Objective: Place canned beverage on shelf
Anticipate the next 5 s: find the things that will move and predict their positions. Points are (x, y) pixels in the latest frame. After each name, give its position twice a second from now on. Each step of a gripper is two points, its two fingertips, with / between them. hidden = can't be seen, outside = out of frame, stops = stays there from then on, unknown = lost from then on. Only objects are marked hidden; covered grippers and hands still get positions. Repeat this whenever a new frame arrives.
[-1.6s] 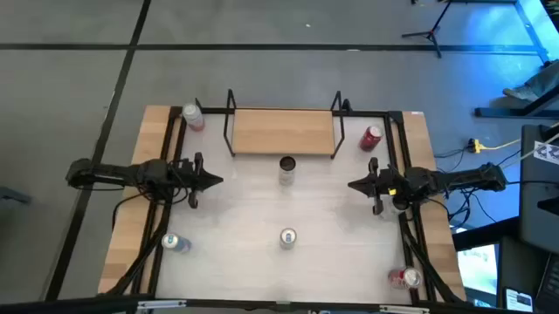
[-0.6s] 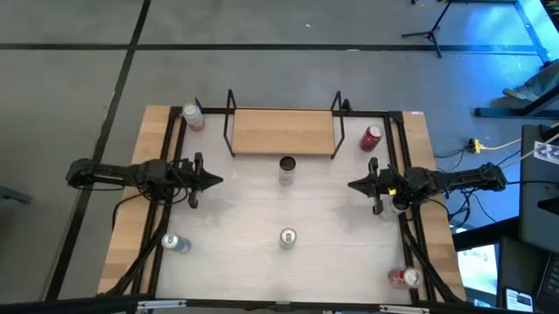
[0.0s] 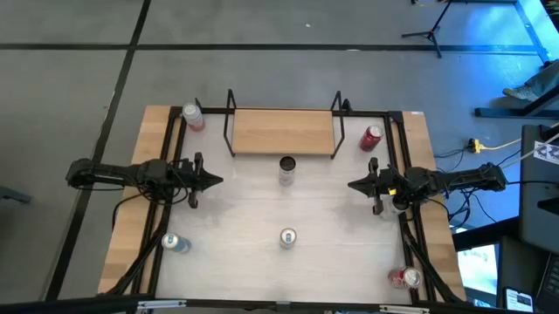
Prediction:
robot's left gripper: (224, 180)/(224, 180) (224, 177)/(224, 177) (213, 159)/(213, 159) (225, 150)/(225, 150) (251, 137)/(251, 137) (269, 135)/(274, 150) (279, 138)/(283, 155) (283, 139)/(288, 161) (285, 141)/(291, 163) (290, 147)/(294, 168) (288, 151)/(291, 171)
robot's right gripper: (348, 185)/(348, 185) (348, 185)/(348, 185) (354, 169)/(354, 169) (362, 156)/(362, 156) (364, 146)/(364, 146) (357, 140)/(357, 140) (350, 135)/(350, 135) stops

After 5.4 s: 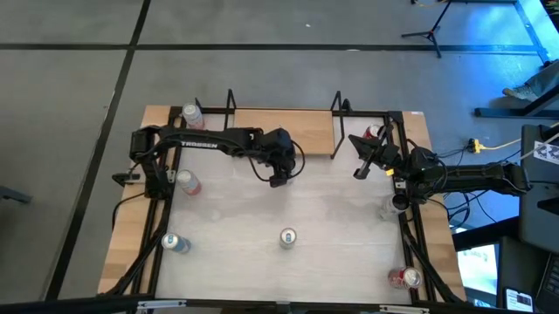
white can with black top: (286, 170) (286, 170) (285, 168) (267, 147) (258, 129) (249, 111) (249, 105) stops
robot's left gripper: (288, 155)/(291, 175) (288, 157)/(290, 173) (287, 157)/(289, 170) (271, 136)/(275, 149) (253, 101)/(259, 113) (244, 94)/(252, 104) stops

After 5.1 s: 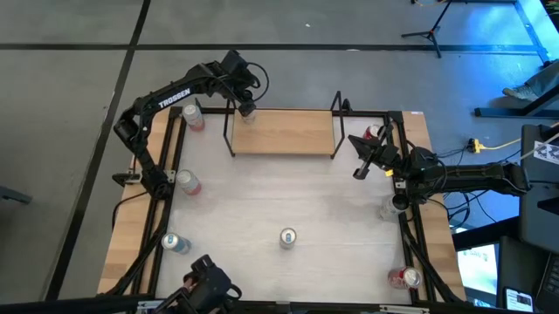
robot's left gripper: (243, 92)/(253, 105) (243, 90)/(252, 104) (254, 97)/(260, 114) (284, 155)/(280, 174) (293, 159)/(290, 178) (294, 172)/(289, 191) (288, 195)/(283, 215) (285, 208)/(280, 229) stops
robot's right gripper: (349, 136)/(349, 136) (349, 136)/(349, 136) (348, 136)/(348, 136) (343, 144)/(343, 144) (333, 144)/(337, 136) (364, 170)/(374, 156) (374, 202)/(386, 190) (376, 203)/(388, 190) (379, 204)/(389, 189) (385, 212)/(393, 197) (384, 204)/(395, 191)

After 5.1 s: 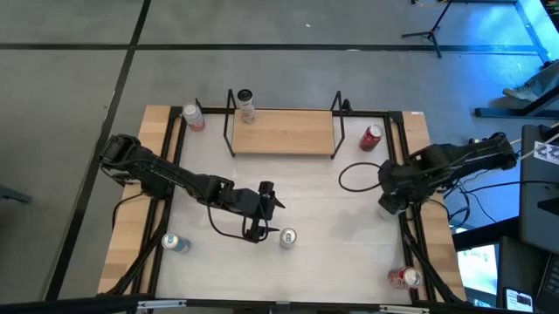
white can with black top: (393, 207) (393, 207) (393, 207) (393, 207) (384, 204) (352, 196) (320, 195) hidden hidden hidden (311, 184)
robot's left gripper: (285, 208)/(280, 229) (285, 208)/(280, 229) (285, 208)/(280, 229) (285, 208)/(280, 229) (285, 208)/(280, 229) (273, 203)/(268, 225) (257, 201)/(254, 221) (246, 204)/(243, 223) stops
robot's right gripper: (385, 204)/(396, 192) (393, 210)/(403, 197) (393, 211)/(404, 199) (394, 210)/(403, 200) (389, 208)/(397, 198) (358, 201)/(361, 187) (323, 196)/(319, 182) (316, 189)/(312, 175) (310, 190)/(306, 174) (306, 189)/(303, 173) (319, 184)/(317, 166)

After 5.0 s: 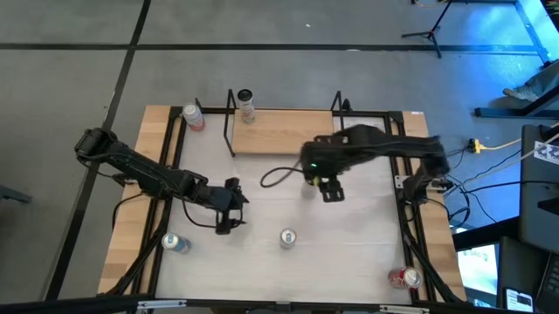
robot's left gripper: (249, 203)/(247, 222) (265, 187)/(265, 209) (289, 177)/(291, 200) (301, 165)/(303, 187) (317, 171)/(317, 192) (318, 170)/(318, 192) (318, 170)/(318, 193) (316, 170)/(315, 192) (316, 173)/(313, 196) (314, 176)/(312, 193) (312, 172)/(313, 185)
robot's right gripper: (319, 184)/(317, 166) (331, 189)/(331, 170) (340, 178)/(344, 161) (331, 172)/(337, 157) (329, 173)/(335, 157) stops

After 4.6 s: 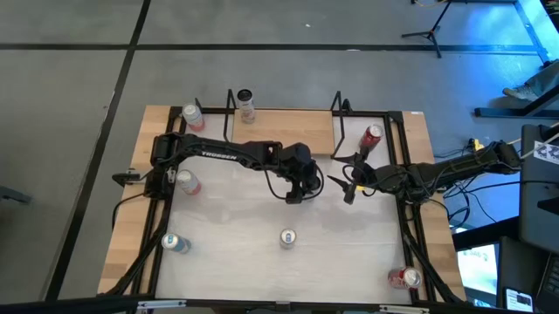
white can with black top: (310, 184) (305, 180) hidden hidden hidden hidden hidden hidden (249, 129) stops
robot's left gripper: (314, 178)/(312, 193) (309, 168)/(311, 182) (276, 137)/(282, 152) (250, 118)/(259, 129) (249, 119)/(258, 128) (248, 118)/(258, 129) (248, 118)/(257, 129) (244, 117)/(256, 132) (246, 111)/(259, 126) (268, 129)/(275, 148) (278, 176)/(279, 199)

